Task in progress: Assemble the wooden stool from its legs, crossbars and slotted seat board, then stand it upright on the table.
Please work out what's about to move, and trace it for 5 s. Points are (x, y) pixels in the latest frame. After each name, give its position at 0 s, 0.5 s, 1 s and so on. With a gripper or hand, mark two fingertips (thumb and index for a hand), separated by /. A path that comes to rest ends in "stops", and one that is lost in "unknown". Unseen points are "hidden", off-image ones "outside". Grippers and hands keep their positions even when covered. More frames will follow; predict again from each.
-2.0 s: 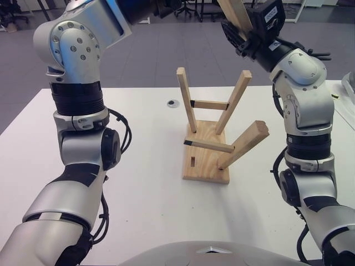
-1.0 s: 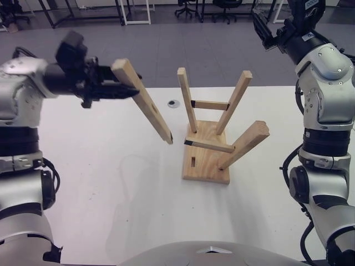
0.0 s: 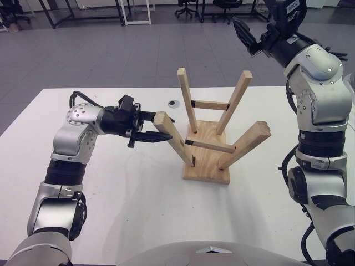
wooden stool leg: (176, 140) (181, 140) (185, 139) (188, 140) (187, 144) (187, 145) (198, 146) (210, 148) (218, 150) stops
wooden stool with slotted seat: (214, 135) (215, 134) (218, 133) (219, 134) (218, 135) (218, 136) (221, 137) (225, 137) stops
left gripper: (173, 137)/(175, 121) (180, 137)/(182, 122) (186, 136)/(187, 121) (189, 137)/(190, 123) (183, 178)/(183, 164) (182, 181)/(178, 161) (193, 176)/(186, 156) (208, 172)/(196, 153) (214, 166)/(199, 148) (209, 157)/(193, 140) (202, 147)/(186, 132)
right gripper: (232, 18)/(262, 0) (233, 15)/(265, 0) (218, 33)/(247, 18) (211, 44)/(238, 30) (216, 43)/(242, 32) (223, 24)/(253, 9) (231, 58)/(253, 37) (237, 105)/(249, 81) (236, 123)/(245, 96) (222, 95)/(239, 67) (224, 98)/(243, 73)

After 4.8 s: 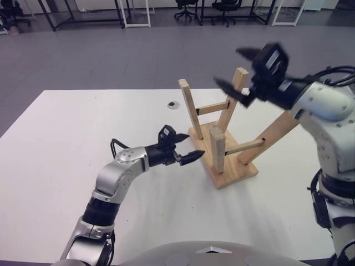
wooden stool leg: (218, 150) (217, 150) (192, 146) (178, 139) (181, 142) (183, 134) (181, 131) (184, 134) stops
wooden stool with slotted seat: (227, 137) (227, 137) (219, 137) (209, 135) (212, 137) (214, 132) (212, 131) (213, 134) (214, 134) (217, 135) (216, 135)
left gripper: (205, 151)/(190, 136) (198, 141)/(181, 125) (176, 120)/(156, 112) (154, 76)/(129, 68) (218, 104)/(199, 96) (208, 86)/(189, 81) (193, 74)/(171, 69) (203, 104)/(183, 96) (194, 20)/(167, 19) (206, 92)/(185, 83) (187, 59)/(163, 54)
right gripper: (214, 78)/(236, 50) (240, 127)/(254, 107) (240, 172)/(246, 155) (256, 131)/(266, 113) (223, 83)/(242, 75) (210, 84)/(228, 76) (216, 64)/(233, 63) (218, 66)/(235, 65) (237, 15)/(249, 16) (219, 65)/(235, 68) (231, 74)/(246, 72)
human hand: outside outside outside outside outside outside (336, 51)/(331, 55) (320, 56)/(315, 59) (331, 56)/(327, 60) (330, 63)/(325, 67) (329, 60)/(323, 63)

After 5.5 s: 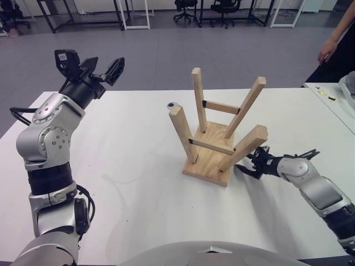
wooden stool leg: (184, 135) (165, 109) (164, 109) (170, 111) (174, 113) (176, 114) (176, 113) (175, 113) (175, 114) (175, 114) (173, 112)
wooden stool with slotted seat: (215, 136) (198, 121) (198, 121) (199, 136) (203, 141) (205, 142) (205, 142) (205, 142) (205, 142) (205, 142) (203, 137)
left gripper: (124, 57)/(98, 57) (124, 60)/(98, 59) (134, 64)/(109, 63) (132, 67)/(107, 66) (138, 68)/(114, 66) (138, 73)/(114, 70) (132, 97)/(111, 94) (148, 158)/(134, 147) (156, 169)/(149, 161) (162, 172)/(160, 169) (161, 171)/(159, 168)
right gripper: (235, 165)/(244, 154) (221, 164)/(228, 149) (246, 78)/(265, 67) (238, 125)/(240, 107) (225, 135)/(226, 112) (242, 98)/(252, 78) (284, 58)/(305, 46) (250, 162)/(260, 151) (243, 172)/(248, 166) (240, 178)/(242, 175) (242, 176)/(245, 173)
human hand: (326, 62)/(321, 65) (331, 61)/(325, 64) (329, 60)/(323, 63) (328, 61)/(322, 64) (327, 64)/(321, 67) (327, 63)/(321, 66) (327, 59)/(322, 62) (326, 62)/(320, 65) (329, 63)/(323, 66) (339, 63)/(333, 68) outside

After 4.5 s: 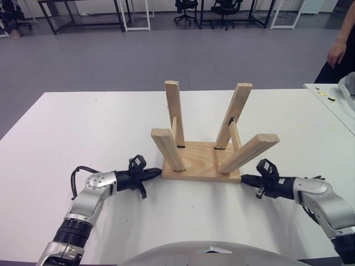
wooden stool leg: (175, 114) (173, 112) (175, 131) (175, 132) (174, 133) (175, 132) (176, 129) (175, 129) (174, 114) (173, 111) (171, 107)
wooden stool with slotted seat: (205, 142) (203, 137) (201, 129) (200, 129) (200, 129) (201, 127) (201, 126) (199, 121) (199, 99) (196, 93) (192, 88)
left gripper: (162, 172)/(160, 169) (161, 171)/(159, 168) (154, 141)/(152, 138) (157, 150)/(155, 143) (159, 159)/(158, 148) (162, 164)/(161, 150) (165, 154)/(162, 142) (172, 139)/(167, 129) (164, 91)/(159, 91) (144, 81)/(138, 83) (124, 71)/(116, 76)
right gripper: (240, 178)/(242, 175) (242, 176)/(245, 173) (245, 149)/(247, 146) (240, 149)/(243, 143) (236, 149)/(239, 140) (233, 150)/(236, 139) (232, 150)/(235, 138) (232, 137)/(236, 128) (241, 86)/(245, 86) (256, 72)/(255, 77) (271, 58)/(265, 69)

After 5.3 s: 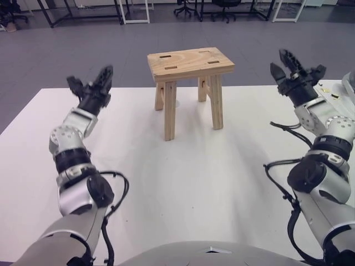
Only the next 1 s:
left gripper: (112, 65)/(103, 72) (133, 115)/(120, 120) (133, 120)/(119, 125)
right gripper: (280, 49)/(271, 63) (251, 130)/(262, 135) (245, 131)/(260, 137)

